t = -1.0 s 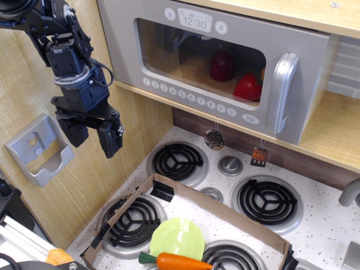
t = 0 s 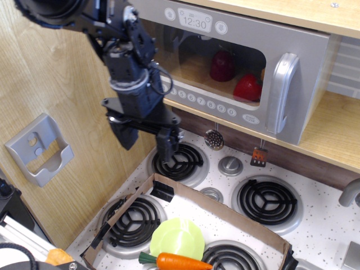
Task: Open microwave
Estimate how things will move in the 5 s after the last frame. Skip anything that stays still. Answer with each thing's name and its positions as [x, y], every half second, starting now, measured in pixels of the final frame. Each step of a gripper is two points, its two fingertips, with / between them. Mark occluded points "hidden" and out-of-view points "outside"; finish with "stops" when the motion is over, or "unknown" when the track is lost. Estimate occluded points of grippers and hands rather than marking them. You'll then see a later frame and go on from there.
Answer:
grey microwave door: [205, 66] [205, 66] [205, 66] [205, 66] [205, 66] [204, 67] [199, 74] [192, 79] [187, 82] stops
black robot gripper: [128, 149]/[165, 162] [176, 123]/[216, 135] [215, 117]/[263, 130] [239, 114]/[289, 129] [248, 98]/[297, 111] [256, 103]/[285, 110] [249, 118]/[274, 124] [223, 178]/[270, 184] [218, 221]/[280, 231] [277, 193]/[330, 207] [341, 164]/[359, 179]

